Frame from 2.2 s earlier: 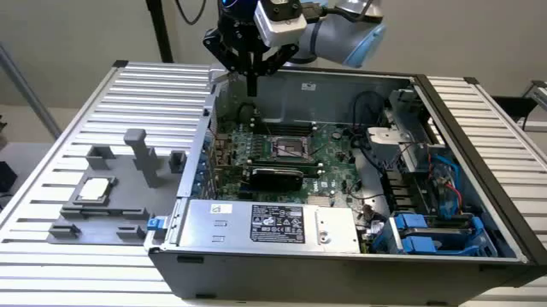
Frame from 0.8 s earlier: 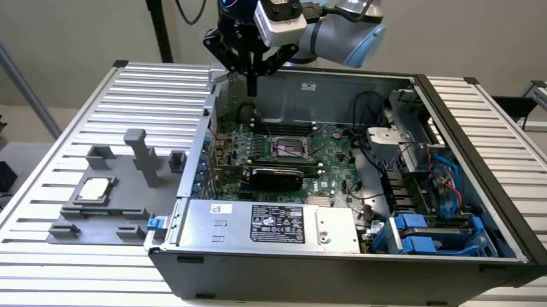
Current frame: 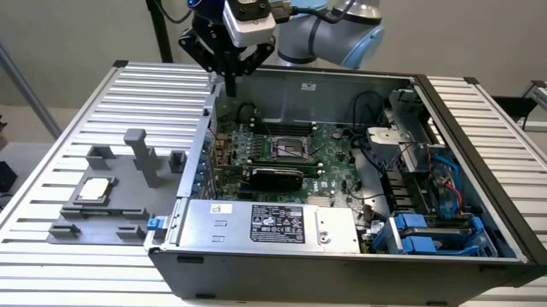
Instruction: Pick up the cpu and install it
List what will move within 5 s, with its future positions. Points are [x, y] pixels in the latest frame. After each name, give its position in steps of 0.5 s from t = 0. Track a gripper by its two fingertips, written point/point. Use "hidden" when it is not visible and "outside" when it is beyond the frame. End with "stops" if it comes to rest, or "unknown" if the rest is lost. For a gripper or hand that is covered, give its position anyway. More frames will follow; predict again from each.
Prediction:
gripper: [234, 95]/[234, 95] [219, 94]/[219, 94] [205, 94]/[204, 94] [190, 94]/[189, 94] [175, 95]/[175, 95] [161, 96]/[160, 96] [147, 98]/[146, 98] [133, 101]/[132, 101] [117, 104]/[116, 104] [103, 106]/[102, 106] [89, 108]/[89, 108]

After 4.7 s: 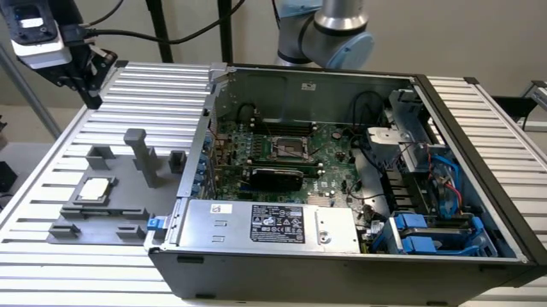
gripper: [97, 107]/[97, 107] [84, 109]/[83, 109] [70, 110]/[69, 110] [59, 111]/[59, 111] [59, 111]/[59, 111] [59, 111]/[59, 111] [59, 111]/[59, 111] [63, 112]/[56, 111] [70, 112]/[48, 110] [75, 111]/[42, 109] [78, 117]/[43, 114]

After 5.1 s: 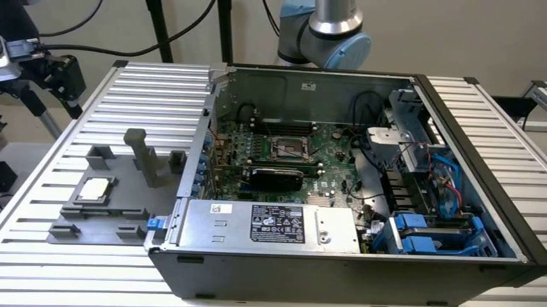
gripper: [78, 119]/[43, 116] [80, 128]/[45, 125] [85, 134]/[50, 131] [89, 138]/[55, 135] [92, 142]/[59, 139] [94, 146]/[61, 143] [96, 150]/[64, 147] [98, 154]/[65, 152] [98, 159]/[66, 157] [100, 164]/[66, 162] [101, 168]/[66, 166]

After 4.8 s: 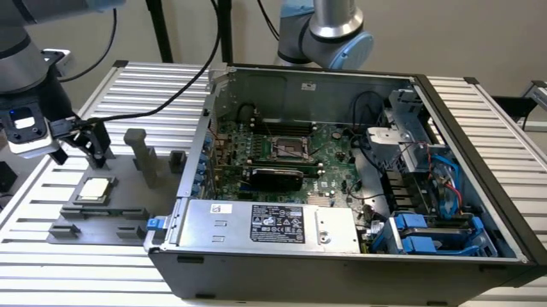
gripper: [101, 166]/[66, 164] [101, 170]/[65, 168] [101, 173]/[66, 171] [102, 176]/[68, 174] [104, 179]/[70, 177] [106, 182]/[72, 180] [108, 185]/[74, 183] [109, 188]/[76, 186] stops

